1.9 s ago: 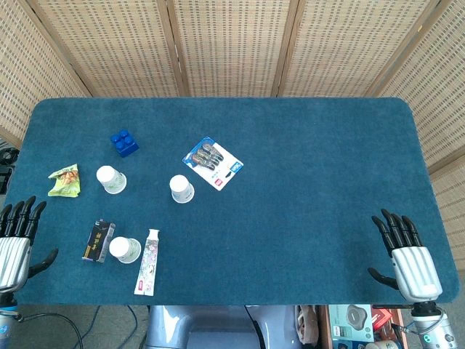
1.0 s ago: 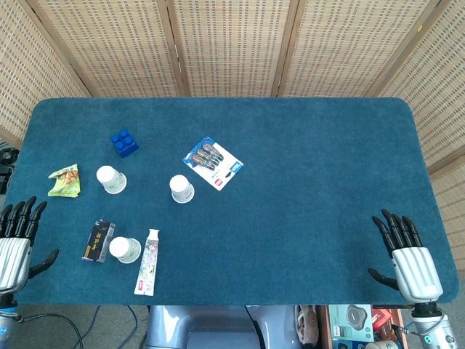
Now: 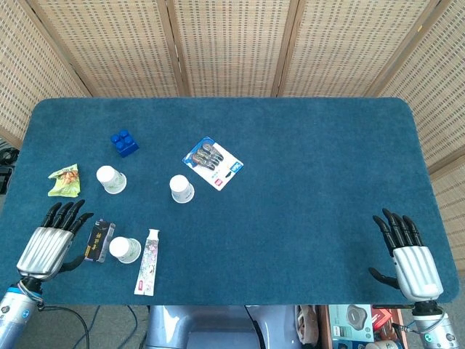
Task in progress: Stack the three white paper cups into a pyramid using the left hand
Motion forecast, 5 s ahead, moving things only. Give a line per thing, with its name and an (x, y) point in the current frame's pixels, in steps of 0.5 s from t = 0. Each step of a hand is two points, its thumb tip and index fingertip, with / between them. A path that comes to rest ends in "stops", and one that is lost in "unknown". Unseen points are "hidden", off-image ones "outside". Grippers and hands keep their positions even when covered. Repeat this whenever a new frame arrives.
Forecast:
white paper cup: (126, 249) (126, 249) (126, 249) (126, 249) (126, 247) (125, 225) (123, 200) (127, 185) (128, 186) (129, 182) (131, 183)
left robot hand: (85, 256)/(92, 214) (104, 258)/(115, 219) (114, 257)/(126, 222) (117, 258)/(125, 229) (117, 256)/(124, 229) (115, 236)/(121, 208) (114, 210)/(119, 181) (120, 195)/(124, 167) (121, 193)/(125, 167) (123, 190)/(126, 164) (126, 190)/(131, 159)

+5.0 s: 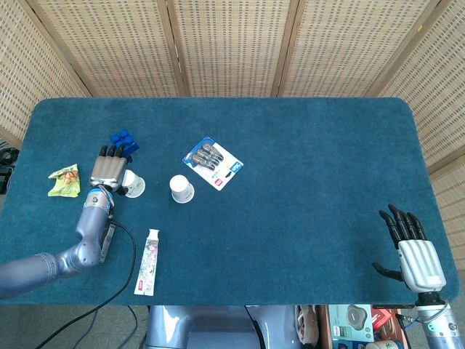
white paper cup: (182, 189) (182, 189) (182, 189) (182, 189) (182, 189) (182, 189) (181, 190) (176, 186) (148, 169) (113, 163) (108, 168)
left robot hand: (126, 190)/(131, 159) (124, 192)/(130, 153) (135, 193)/(145, 153) (160, 198)/(171, 156) (165, 197)/(175, 159) (172, 198)/(180, 163) (174, 200)/(180, 170) (168, 194)/(175, 167) (139, 178)/(144, 148) (103, 173)/(105, 143) (100, 177)/(100, 147)

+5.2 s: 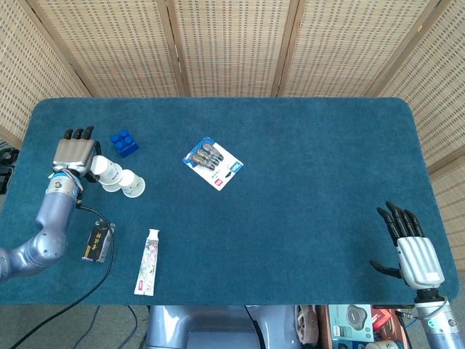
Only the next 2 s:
left robot hand: (98, 178)/(99, 149) (104, 179)/(105, 151) (105, 176)/(106, 145) (102, 172)/(104, 134) (102, 176)/(106, 132)

